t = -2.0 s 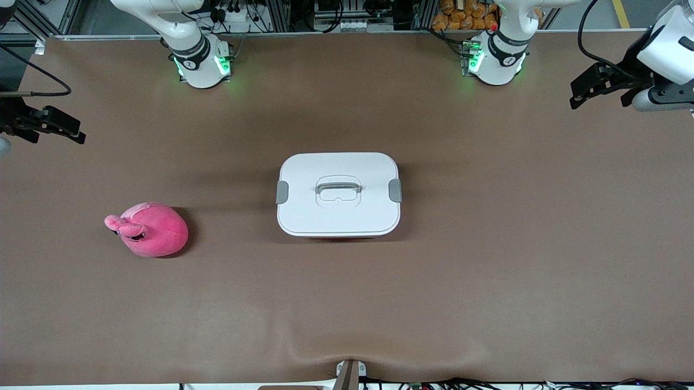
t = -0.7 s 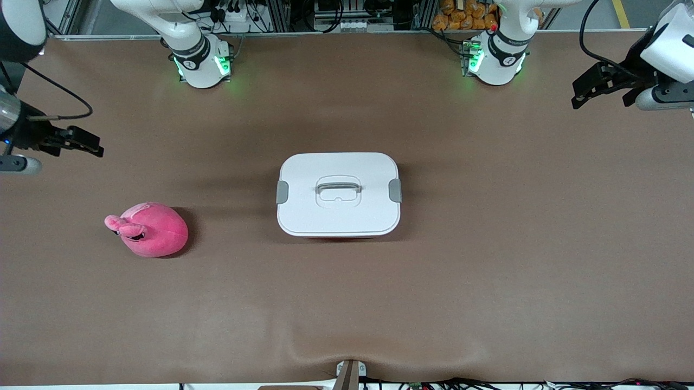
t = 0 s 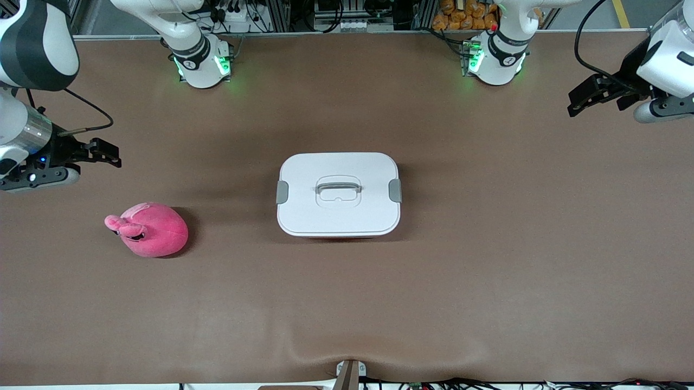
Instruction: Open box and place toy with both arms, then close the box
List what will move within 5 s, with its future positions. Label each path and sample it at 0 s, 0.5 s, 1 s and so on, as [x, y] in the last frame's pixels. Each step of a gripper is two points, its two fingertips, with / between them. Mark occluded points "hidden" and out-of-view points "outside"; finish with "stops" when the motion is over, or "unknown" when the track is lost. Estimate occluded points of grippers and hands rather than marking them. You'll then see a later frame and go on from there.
pink plush toy: [151, 230] [151, 230] [151, 230] [151, 230] [154, 232] [157, 236] [156, 251] [141, 258] [141, 247] [148, 228] [174, 209]
robot's left gripper: [571, 113]/[617, 107] [554, 123]/[597, 113] [521, 138]/[560, 122] [478, 154]/[509, 131] [429, 166]/[452, 137] [397, 176]/[412, 145] [377, 180]/[385, 149] [363, 183]/[365, 154] [351, 190]/[349, 163] [343, 191]/[342, 166] [342, 190]/[341, 167]
robot's right gripper: [80, 170]/[118, 164] [94, 197]/[127, 178] [100, 233]/[123, 204] [115, 252]/[129, 221] [134, 254]/[141, 228] [144, 245]/[145, 240] [139, 249]/[138, 245] [122, 251]/[120, 248] [110, 254]/[108, 251] [99, 234]/[99, 229] [151, 205]/[152, 200]

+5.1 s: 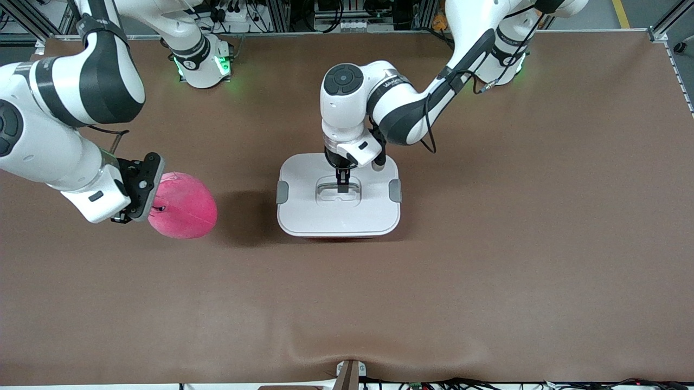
pink plush toy: [180, 206] [178, 197] [182, 191] [189, 185] [195, 180] [200, 179] [206, 177] [208, 177] [210, 177] [211, 177] [238, 180]
white box lid with handle: [338, 194] [338, 194] [338, 194] [338, 194] [338, 194] [338, 194] [338, 194] [342, 196] [346, 198] [351, 200] [391, 200]
robot's left gripper: [342, 190]/[342, 168] [340, 190]/[340, 172] [340, 191]/[340, 175] [339, 191]/[339, 177] [339, 190]/[339, 179] [339, 187]/[339, 183] [340, 187]/[340, 185] [340, 188]/[340, 186] [339, 191]/[339, 189] [349, 191]/[349, 189] [388, 199]/[388, 196]
robot's right gripper: [151, 204]/[153, 200] [151, 191]/[154, 187] [151, 182]/[155, 179] [156, 176]/[161, 174] [179, 169]/[183, 168] [186, 167]/[191, 166] [184, 166]/[188, 166] [181, 165]/[186, 165] [181, 165]/[186, 165] [185, 166]/[190, 165] [207, 169]/[212, 168]

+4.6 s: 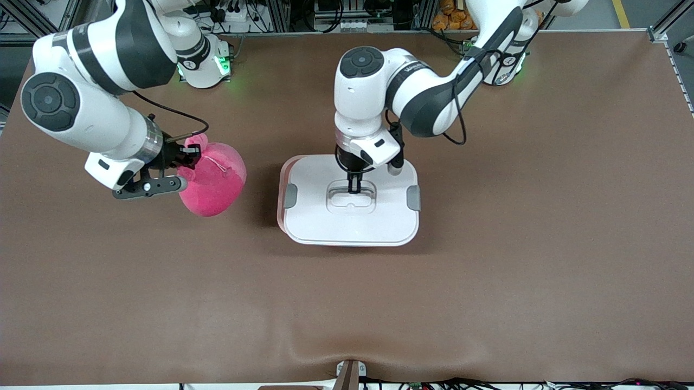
pink plush toy: [211, 177] [243, 181] [274, 185] [305, 189] [311, 192] [314, 195] [317, 199] [321, 200] [325, 200] stops
white box lid with handle: [351, 200] [399, 200] [446, 200] [492, 199] [519, 198] [538, 197] [546, 196] [552, 194] [557, 193] [562, 191] [564, 191]
robot's left gripper: [353, 192]/[353, 190] [397, 200]/[398, 197] [450, 201]/[451, 199] [502, 198]/[504, 196] [526, 197]/[528, 195] [551, 197]/[553, 196] [555, 195]/[558, 194] [561, 195]/[563, 194] [571, 192]/[573, 191] stops
robot's right gripper: [187, 165]/[192, 165] [215, 171]/[220, 169] [258, 176]/[262, 174] [292, 174]/[297, 172] [297, 178]/[301, 176] [300, 181]/[305, 180] [301, 186]/[305, 185] [318, 195]/[322, 194] [346, 199]/[350, 198] [358, 201]/[364, 199] [348, 207]/[376, 198]

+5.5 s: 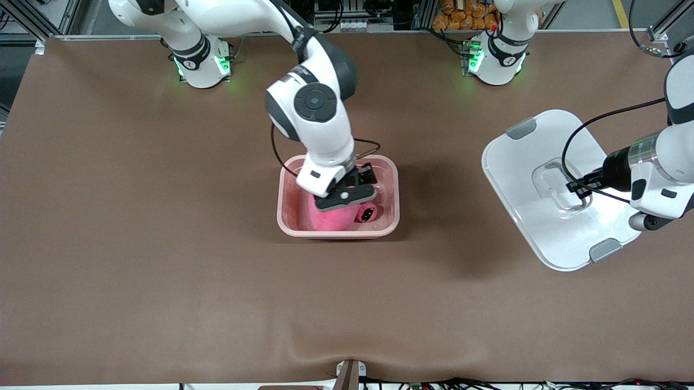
white box lid with handle: [561, 190] [518, 181] [467, 175] [428, 181] [397, 185] [368, 190] [355, 192] [349, 194] [343, 195] stops
robot's left gripper: [571, 188]/[573, 187] [528, 179]/[530, 177] [474, 174]/[476, 171] [439, 178]/[439, 176] [401, 182]/[401, 179] [372, 185]/[372, 183] [358, 186]/[358, 184] [349, 190]/[349, 187] [343, 189]/[343, 187] stops
robot's right gripper: [332, 200]/[365, 191] [261, 199]/[297, 194] [195, 224]/[232, 221] [169, 271]/[204, 271] [131, 273]/[163, 276] [112, 230]/[145, 234] [94, 188]/[129, 190] [51, 150]/[91, 147] [34, 136]/[77, 133] [38, 129]/[81, 125] [40, 124]/[84, 119]

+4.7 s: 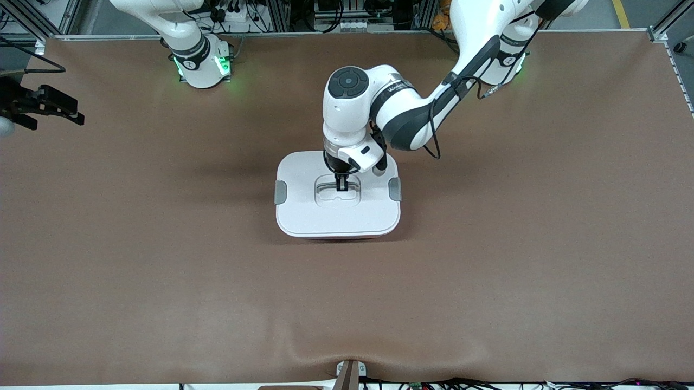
robot's left gripper: [339, 187]/[339, 185] [339, 187]/[339, 185] [339, 187]/[339, 184] [339, 186]/[339, 184] [339, 186]/[339, 184] [339, 186]/[339, 184] [339, 187]/[339, 184] [339, 187]/[339, 185] [339, 187]/[339, 185] [339, 195]/[338, 178] [340, 194]/[339, 165]
robot's right gripper: [38, 125]/[81, 121] [40, 124]/[84, 119] [40, 131]/[84, 126] [39, 138]/[82, 135] [35, 137]/[79, 136] [30, 148]/[73, 147] [22, 147]/[66, 145] stops

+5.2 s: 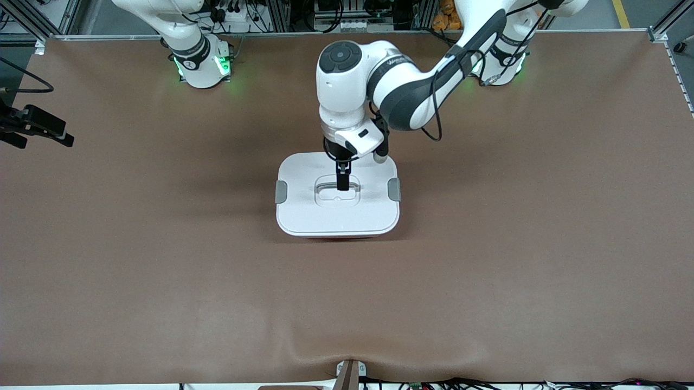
robot's left gripper: [343, 189]/[344, 160] [375, 190]/[383, 158] [437, 183]/[458, 151] [503, 175]/[536, 149] [552, 166]/[594, 151] [588, 150]/[636, 142] [580, 121]/[628, 115] [578, 114]/[626, 109] [579, 112]/[626, 108] [581, 119]/[628, 115] [582, 121]/[629, 116]

